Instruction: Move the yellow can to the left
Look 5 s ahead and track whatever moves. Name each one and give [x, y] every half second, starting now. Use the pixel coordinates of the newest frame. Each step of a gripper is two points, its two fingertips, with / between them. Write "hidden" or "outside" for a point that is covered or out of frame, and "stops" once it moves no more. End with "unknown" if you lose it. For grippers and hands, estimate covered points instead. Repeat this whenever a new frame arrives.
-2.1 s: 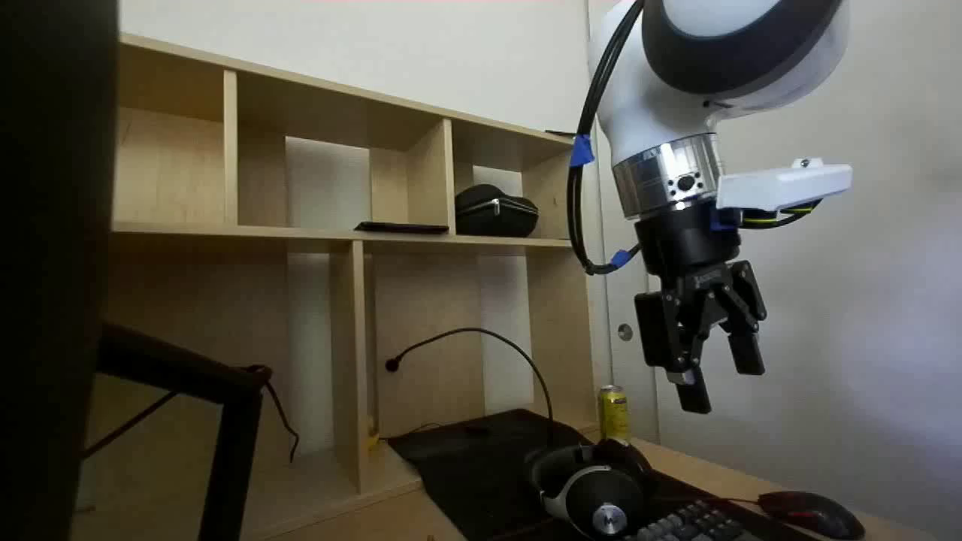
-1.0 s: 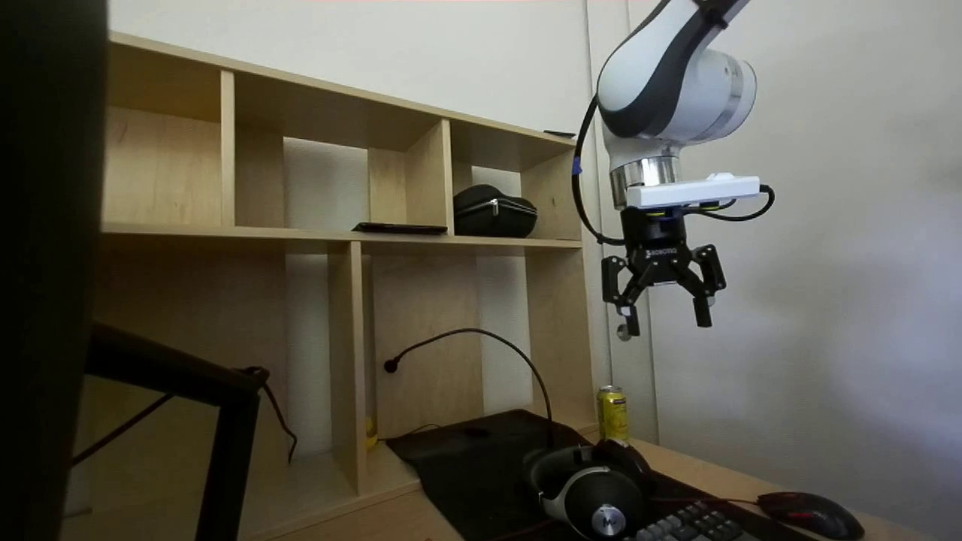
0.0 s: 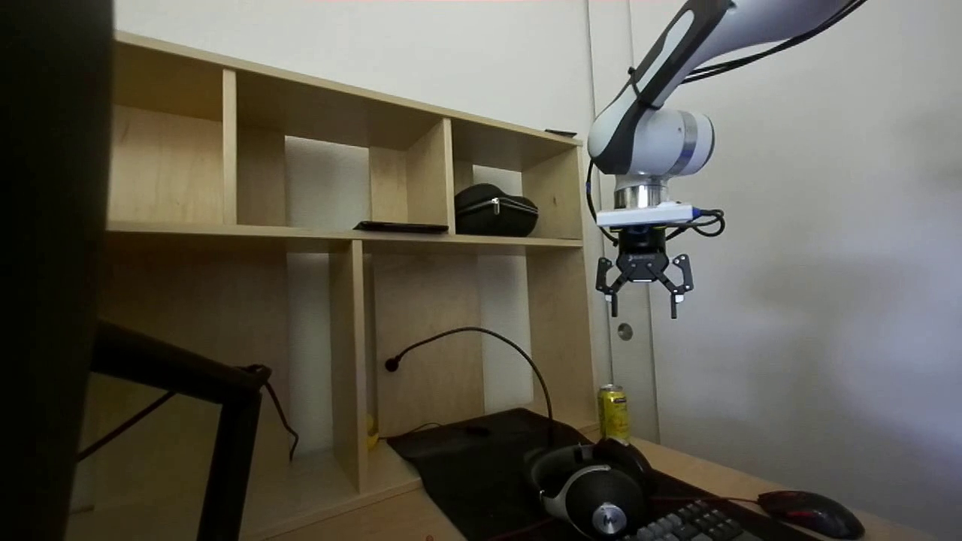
gripper: [672, 318]/[618, 317] [657, 330]/[608, 328] [632, 333]/[597, 326] [624, 346]/[595, 339] [605, 365]/[588, 355] [608, 370]/[594, 359] [623, 382]/[615, 370] [618, 391]/[614, 377] [616, 392]/[618, 378] [615, 397]/[618, 383] [613, 406]/[618, 392]

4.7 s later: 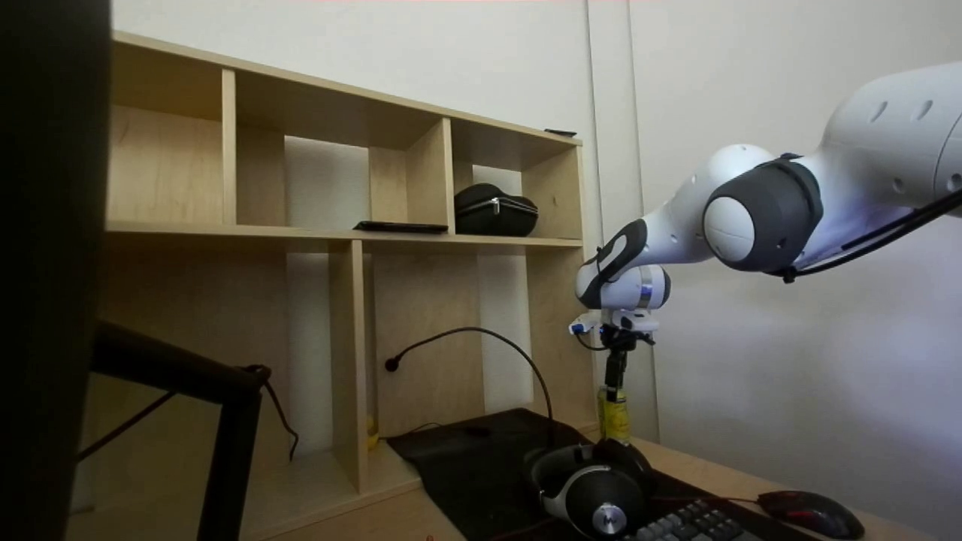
yellow can: [613, 416] [613, 416] [613, 416] [613, 416] [613, 416] [619, 382] [624, 349] [611, 350] [575, 315] [579, 300] [571, 293]
gripper: [613, 402]/[618, 387] [612, 411]/[618, 396] [607, 407]/[615, 392] [606, 411]/[614, 396] [607, 411]/[613, 400] [618, 383]/[617, 373] [627, 345]/[619, 338] [614, 353]/[604, 345] [580, 308]/[562, 300] [598, 280]/[573, 274] [586, 289]/[557, 283]

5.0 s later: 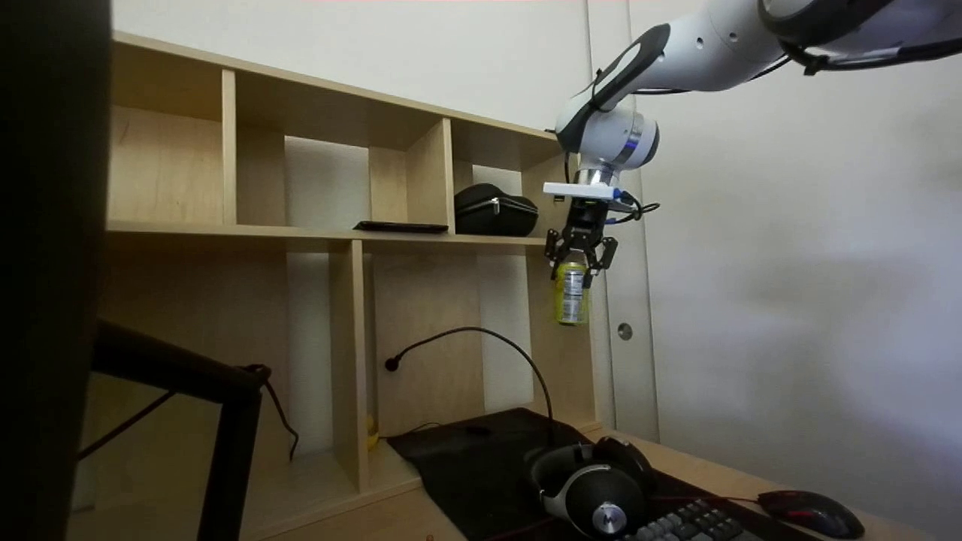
yellow can: [571, 293] [585, 300] [595, 313] [573, 354] [557, 374] [530, 384] [499, 406] [471, 438] [455, 457] stops
gripper: [586, 289]/[557, 283] [609, 299]/[572, 292] [615, 304]/[577, 297] [586, 350]/[549, 348] [576, 359]/[539, 356] [530, 379]/[488, 377] [528, 384]/[485, 382] [484, 433]/[441, 433] [475, 443]/[432, 443] stops

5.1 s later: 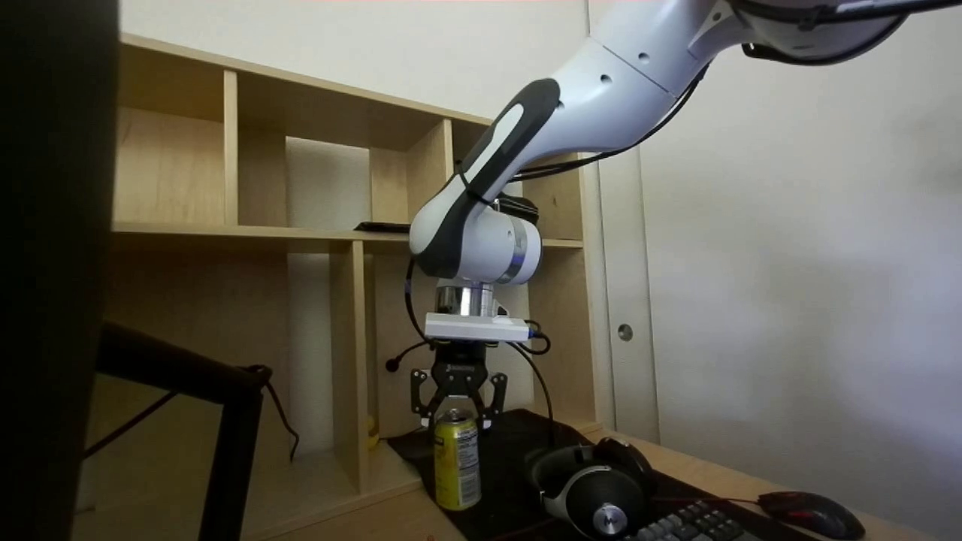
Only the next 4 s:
yellow can: [457, 458] [440, 449] [412, 380] [405, 439] [408, 468] [415, 482] [420, 494] stops
gripper: [476, 445]/[433, 445] [457, 432]/[415, 431] [432, 371]/[390, 365] [425, 433]/[383, 430] [424, 455]/[383, 452] [443, 481]/[402, 479] [439, 480]/[399, 476] [445, 487]/[388, 483] [448, 469]/[392, 466]

